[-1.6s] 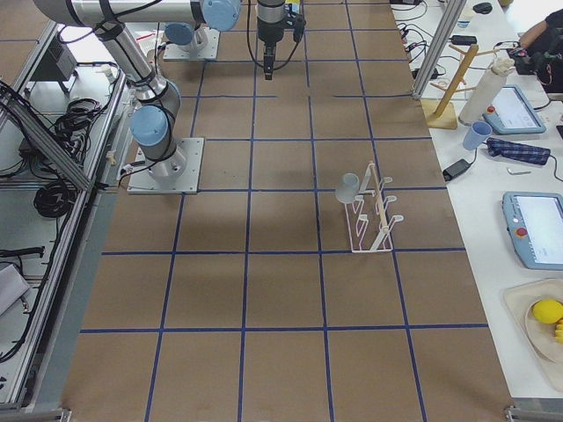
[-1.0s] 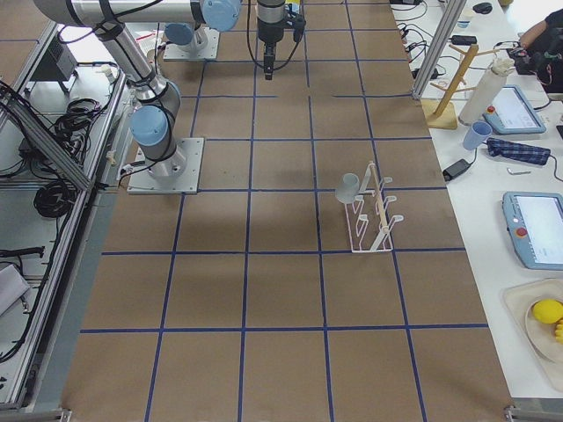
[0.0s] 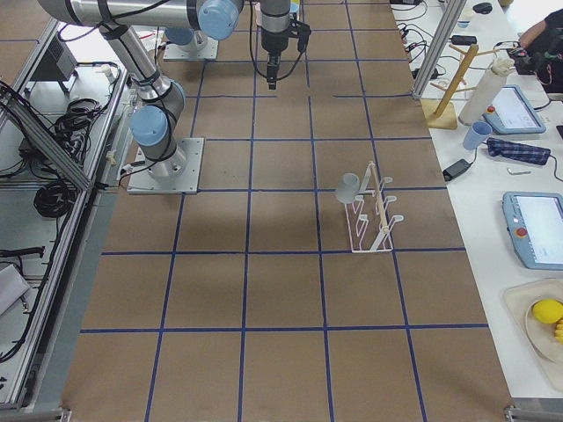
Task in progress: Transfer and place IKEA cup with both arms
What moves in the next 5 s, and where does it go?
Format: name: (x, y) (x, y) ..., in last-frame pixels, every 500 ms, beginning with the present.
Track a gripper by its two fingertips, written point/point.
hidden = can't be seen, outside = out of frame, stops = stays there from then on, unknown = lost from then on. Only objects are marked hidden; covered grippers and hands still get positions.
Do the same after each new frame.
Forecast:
robot's right gripper: (276, 69)/(272, 88) (287, 96)/(286, 117) (310, 119)/(312, 140) (327, 144)/(333, 166) (342, 162)/(350, 184) (346, 169)/(355, 191) (346, 170)/(354, 191) (346, 173)/(355, 194) (347, 173)/(355, 192) stops

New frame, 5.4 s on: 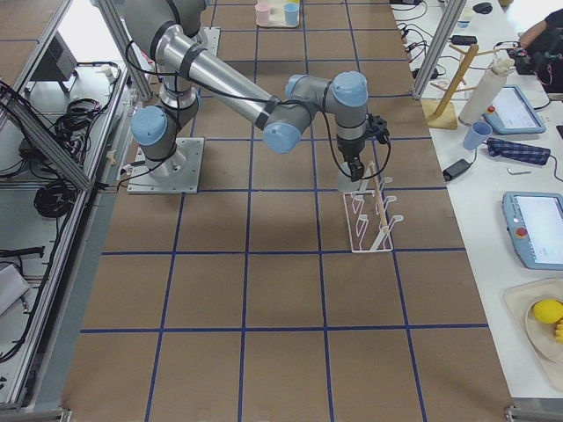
pale grey IKEA cup: (348, 178) (337, 152) (324, 119) (311, 79) hidden hidden hidden hidden hidden hidden hidden
robot's left gripper: outside outside outside outside outside outside (288, 0)/outside (289, 1)/outside (290, 2)/outside stops
robot's right gripper: (348, 163)/(355, 178) (343, 147)/(350, 161) (328, 105)/(332, 120) (314, 63)/(314, 77) (306, 19)/(303, 37) outside/(301, 9) outside stops

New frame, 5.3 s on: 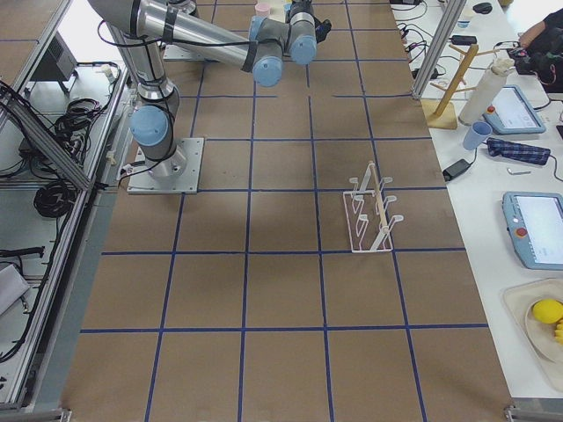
robot's left gripper: outside outside outside outside outside (278, 0)/outside outside outside outside outside outside
robot's right gripper: outside outside outside outside/(296, 5) (333, 9)/(314, 28) (324, 39)/(307, 61) (305, 57)/(290, 78) (293, 66)/(287, 84) (289, 62)/(286, 80) (284, 59)/(281, 77) (283, 60)/(280, 78)

